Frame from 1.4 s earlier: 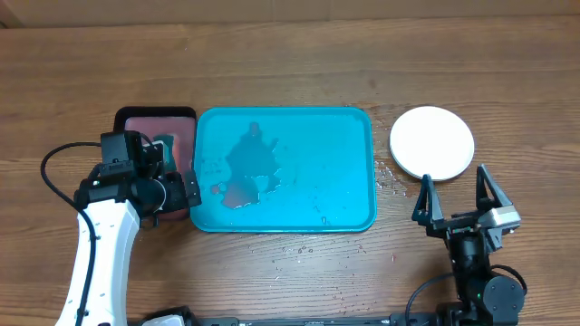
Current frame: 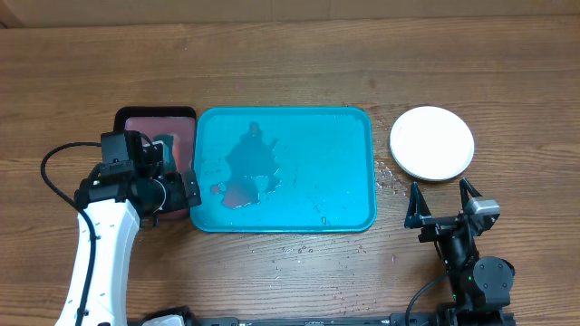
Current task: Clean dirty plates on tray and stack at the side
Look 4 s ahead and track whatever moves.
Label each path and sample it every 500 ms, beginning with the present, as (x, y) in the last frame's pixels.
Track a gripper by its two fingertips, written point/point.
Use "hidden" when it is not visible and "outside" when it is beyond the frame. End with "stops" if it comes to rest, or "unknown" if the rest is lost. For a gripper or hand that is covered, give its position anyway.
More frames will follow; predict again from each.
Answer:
robot's left gripper: (155, 202)/(198, 190) (152, 172)/(195, 163) (155, 162)/(203, 162) (149, 177)/(201, 180) (160, 189)/(209, 193) stops

